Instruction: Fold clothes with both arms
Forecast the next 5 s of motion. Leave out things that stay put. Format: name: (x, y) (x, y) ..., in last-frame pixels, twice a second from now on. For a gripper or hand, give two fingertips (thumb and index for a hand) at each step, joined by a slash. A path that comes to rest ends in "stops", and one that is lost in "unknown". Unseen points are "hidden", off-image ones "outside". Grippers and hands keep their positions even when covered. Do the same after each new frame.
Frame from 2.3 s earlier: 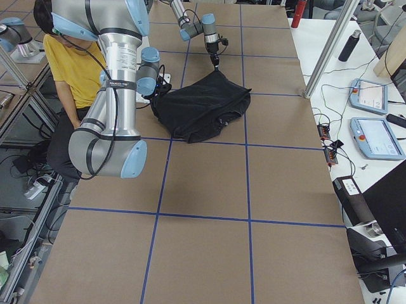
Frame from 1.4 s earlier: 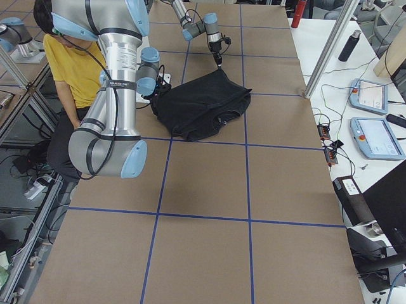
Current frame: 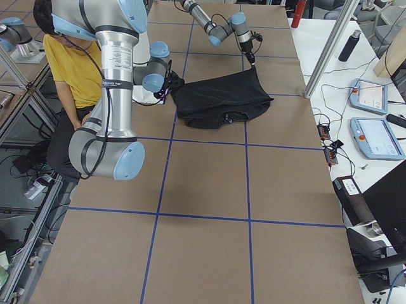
black T-shirt: (223, 100) (227, 99) (231, 98) (235, 98) (235, 98) (235, 98) (235, 98) (235, 98) (235, 98) (233, 98) (231, 99)
green-handled reacher tool: hidden hidden hidden (91, 167) (89, 168) (89, 168) (88, 168) (88, 168) (88, 168) (71, 168) (54, 168)
hand on the left: (84, 132)/(81, 137) (84, 133)/(81, 137) (84, 133)/(81, 138) (84, 133)/(81, 138) (82, 136)/(77, 139) (82, 136)/(77, 139) (83, 136)/(77, 139) (83, 136)/(78, 139) (82, 135)/(77, 138) (77, 130)/(71, 133) (71, 125)/(66, 128)
robot's left gripper: (256, 68)/(256, 69) (271, 73)/(272, 73) (277, 72)/(277, 73) (270, 60)/(271, 64) (255, 52)/(255, 55) (246, 45)/(247, 47) stops
robot's right gripper: (175, 89)/(164, 99) (189, 85)/(178, 96) (198, 83)/(187, 95) (199, 83)/(191, 95) (192, 87)/(192, 94) (194, 91)/(197, 94) (194, 94)/(197, 97) (192, 95)/(195, 98) (191, 96)/(194, 98) (193, 98)/(193, 98) (190, 100)/(190, 100)

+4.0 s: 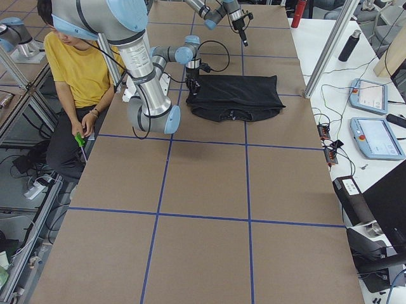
green-handled reacher tool: (89, 168) (72, 168) (54, 168) (58, 177) (69, 174) (80, 170) (83, 169) (84, 168) (83, 167) (80, 166) (77, 165)
hand on the left: (82, 135)/(77, 138) (77, 130)/(71, 133) (71, 125)/(66, 128) (65, 123)/(59, 125) (64, 128)/(59, 131) (64, 133)/(59, 137) (64, 134)/(60, 138) (65, 133)/(61, 137) (68, 130)/(63, 134) (71, 125)/(66, 130) (75, 121)/(69, 125)
hand on the right: (83, 129)/(85, 136) (82, 127)/(82, 134) (80, 126)/(79, 132) stops
robot's right gripper: (191, 96)/(194, 98) (193, 98)/(193, 98) (190, 99)/(190, 99) (181, 108)/(181, 108) (183, 104)/(184, 108) (192, 99)/(184, 107) (197, 103)/(186, 110) (194, 106)/(184, 113) (191, 108)/(181, 114) (189, 110)/(182, 114) (186, 111)/(186, 111)

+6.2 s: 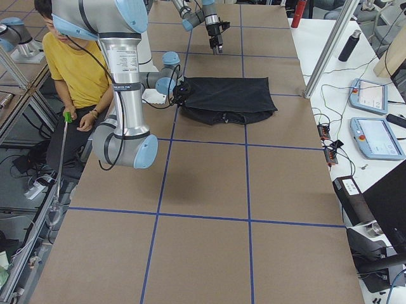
black T-shirt: (227, 99) (227, 99) (227, 99) (227, 99) (226, 100) (224, 100) (221, 100) (219, 99) (225, 100) (232, 100) (236, 100)
green-handled reacher tool: (60, 168) (32, 149) (27, 146) (27, 147) (36, 146) (59, 144) (83, 141) (84, 143) (82, 146) (77, 150) (63, 159)
hand on the right: (79, 125)/(77, 129) (79, 124)/(76, 128) (79, 124)/(76, 128) (79, 124)/(76, 128) (79, 124)/(76, 128) outside outside outside outside (77, 158)/(80, 165) (61, 155)/(63, 162)
robot's left gripper: (214, 57)/(219, 55) (194, 69)/(199, 70) (184, 76)/(187, 77) (181, 78)/(184, 79) (182, 79)/(183, 80) (183, 77)/(183, 77) (181, 66)/(181, 66) (188, 58)/(188, 58) (212, 59)/(212, 59) (232, 60)/(232, 60) (245, 62)/(245, 62)
robot's right gripper: (184, 106)/(183, 106) (183, 106)/(183, 106) (183, 106)/(183, 106) (183, 105)/(183, 105) (183, 106)/(183, 106) (183, 106)/(183, 106) (178, 102)/(178, 102) (181, 95)/(181, 95) (207, 97)/(206, 97) (232, 98)/(232, 98) (248, 100)/(248, 100)

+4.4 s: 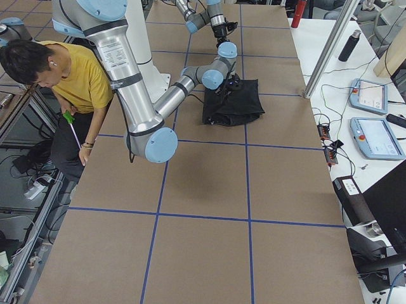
black T-shirt: (232, 101) (235, 100) (239, 99) stops
green-handled reacher tool: (81, 148) (66, 157) (52, 165) (56, 165) (59, 166) stops
hand on the left: (73, 111)/(67, 116) (72, 113)/(66, 117) (72, 115)/(64, 118) (70, 118)/(62, 121) (68, 120)/(61, 123) (66, 122)/(60, 125) (66, 122)/(60, 125) outside outside outside outside
hand on the right: (81, 158)/(84, 165) (65, 155)/(67, 162) (50, 153)/(51, 160) (53, 154)/(54, 160) (56, 154)/(57, 161) (58, 155)/(60, 162) (59, 155)/(61, 162) outside outside outside outside
robot's left gripper: (228, 60)/(228, 60) (243, 62)/(243, 62) (250, 62)/(250, 62) (263, 67)/(265, 67) (267, 62)/(273, 63) (263, 55)/(266, 57) (257, 30)/(254, 35) (254, 1)/(249, 7) outside/(244, 3) outside/(239, 2) outside/(239, 2)
robot's right gripper: (228, 98)/(228, 98) (245, 100)/(245, 100) (253, 102)/(253, 102) (271, 103)/(265, 107) (283, 98)/(272, 107) (286, 109)/(278, 121) (274, 140)/(274, 155) (255, 171)/(256, 191) (245, 179)/(246, 201) (242, 179)/(244, 201) (242, 176)/(244, 198)

